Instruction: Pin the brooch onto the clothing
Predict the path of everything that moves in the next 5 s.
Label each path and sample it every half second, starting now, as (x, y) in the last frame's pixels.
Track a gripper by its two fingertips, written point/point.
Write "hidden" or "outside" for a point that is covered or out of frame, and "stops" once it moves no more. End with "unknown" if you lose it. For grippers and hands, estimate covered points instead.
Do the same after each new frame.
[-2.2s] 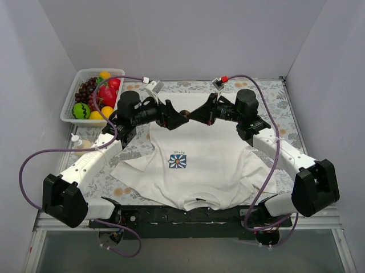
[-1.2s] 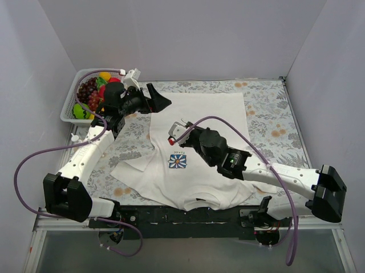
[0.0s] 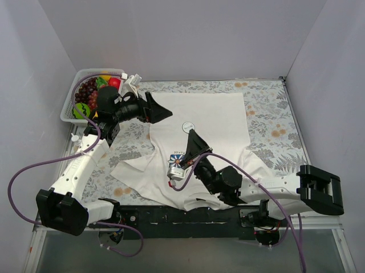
round brooch: (188, 127) (186, 128) (183, 134) (180, 138) (177, 138) (176, 137) (176, 133) (176, 127) (175, 122) (175, 123) (176, 129)
robot's left gripper: (161, 110)/(172, 112) (165, 106)/(174, 111) (170, 114)/(176, 116) (171, 120)/(176, 120) (173, 130)/(177, 130) (178, 134)/(178, 134) (178, 130)/(179, 130) (177, 123)/(177, 124) (174, 117)/(175, 117) (176, 118)/(176, 119) (177, 128)/(177, 129)
robot's right gripper: (189, 130)/(189, 130) (185, 130)/(185, 130) (187, 135)/(187, 135) (180, 142)/(180, 142) (177, 140)/(177, 140) (177, 139)/(177, 139) (178, 136)/(178, 135) (188, 114)/(205, 100) (180, 116)/(196, 98) (187, 118)/(198, 100) (183, 127)/(185, 113)

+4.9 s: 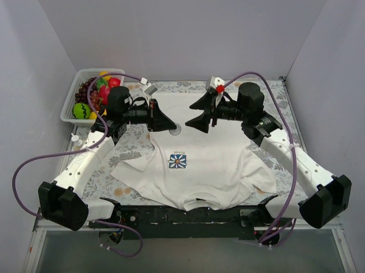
round brooch: (175, 129) (177, 130) (178, 131) (179, 129) (181, 123) (191, 111) (203, 100) (203, 98) stops
robot's left gripper: (176, 125)/(177, 126) (178, 127)/(178, 127) (180, 126)/(180, 127) (181, 127)/(181, 128) (179, 112)/(185, 118) (179, 99)/(186, 106) (188, 99)/(189, 103) (197, 103)/(197, 106) (200, 103)/(200, 104) (200, 102)/(200, 103) (200, 100)/(200, 100)
robot's right gripper: (185, 123)/(188, 108) (182, 128)/(183, 120) (181, 126)/(181, 126) (181, 127)/(181, 127) (183, 122)/(183, 122) (198, 109)/(198, 109) (208, 102)/(208, 102) (208, 100)/(208, 100) (206, 101)/(206, 101) (205, 100)/(205, 100) (197, 109)/(206, 96)

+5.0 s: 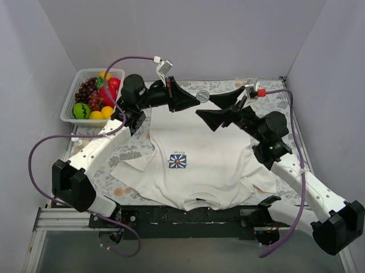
round brooch: (202, 96) (196, 111) (194, 113) (196, 116) (199, 114) (200, 113) (200, 111) (200, 108) (198, 108) stops
robot's left gripper: (200, 101)/(200, 101) (193, 115)/(193, 115) (191, 116)/(192, 117) (185, 107)/(190, 116) (192, 106)/(194, 111) (195, 108)/(195, 111) (196, 110)/(196, 111) (196, 108)/(196, 109) (193, 109)/(194, 110) stops
robot's right gripper: (197, 109)/(207, 96) (194, 108)/(198, 98) (194, 111)/(194, 111) (197, 114)/(197, 114) (200, 112)/(200, 112) (200, 111)/(200, 111) (200, 109)/(200, 109) (199, 115)/(202, 103) (200, 115)/(203, 101) (198, 112)/(200, 106) (198, 109)/(198, 107)

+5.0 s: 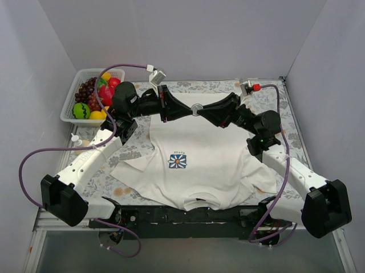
round brooch: (197, 110) (192, 104) (192, 99) (195, 99) (196, 94) (188, 95) (180, 95) hidden hidden hidden hidden
robot's left gripper: (193, 111)/(193, 112) (189, 105)/(190, 106) (189, 100)/(189, 100) (193, 101)/(194, 101) (193, 96)/(194, 96) (185, 97)/(186, 98) (178, 96)/(179, 96) (172, 106)/(173, 106) (174, 127)/(175, 128) (170, 141)/(171, 141) (167, 145)/(168, 145)
robot's right gripper: (198, 109)/(198, 107) (194, 102)/(194, 102) (192, 98)/(192, 98) (194, 103)/(198, 100) (195, 113)/(205, 102) (200, 110)/(211, 98) (199, 115)/(211, 106) (201, 127)/(213, 120) (205, 133)/(219, 129) (207, 139)/(221, 136) (209, 141)/(223, 139)

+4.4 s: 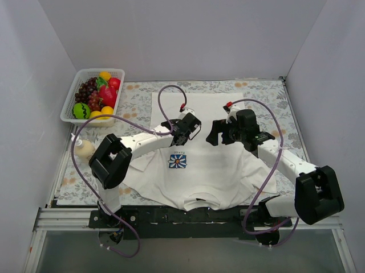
white T-shirt with daisy print: (198, 155) (198, 155) (198, 155) (198, 155) (198, 155) (199, 154) (201, 154) (203, 154) stops
robot's left gripper: (172, 137)/(173, 138) (167, 145)/(168, 145) (169, 146)/(170, 146) (170, 146)/(171, 147) (172, 149)/(173, 150) (178, 148)/(178, 148) (189, 144)/(190, 145) (192, 141)/(193, 141) (187, 138)/(188, 138) (183, 135)/(185, 135) (184, 134)/(185, 134)
robot's right gripper: (207, 139)/(221, 136) (208, 140)/(223, 139) (211, 141)/(226, 140) (218, 144)/(232, 145) (220, 145)/(235, 146) (221, 146)/(236, 147) (218, 147)/(231, 147) (215, 147)/(228, 146) (207, 148)/(219, 145) (196, 141)/(206, 138) (191, 139)/(197, 136)

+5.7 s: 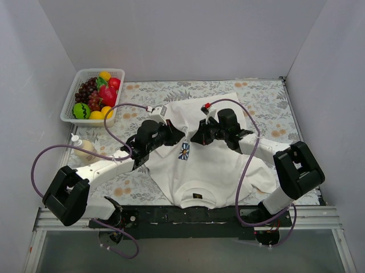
round brooch: (185, 130) (182, 130) (183, 132) (184, 135) (185, 138) stops
white T-shirt with daisy print: (205, 154) (204, 154) (204, 156) (205, 159) (207, 161) stops
robot's left gripper: (183, 133)/(184, 133) (180, 132)/(181, 132) (180, 135)/(181, 135) (181, 138)/(181, 138) stops
robot's right gripper: (191, 139)/(191, 139) (189, 138)/(195, 133) (191, 133)/(196, 119) (191, 142)/(191, 126) (190, 141)/(188, 129) (188, 142)/(186, 132) stops

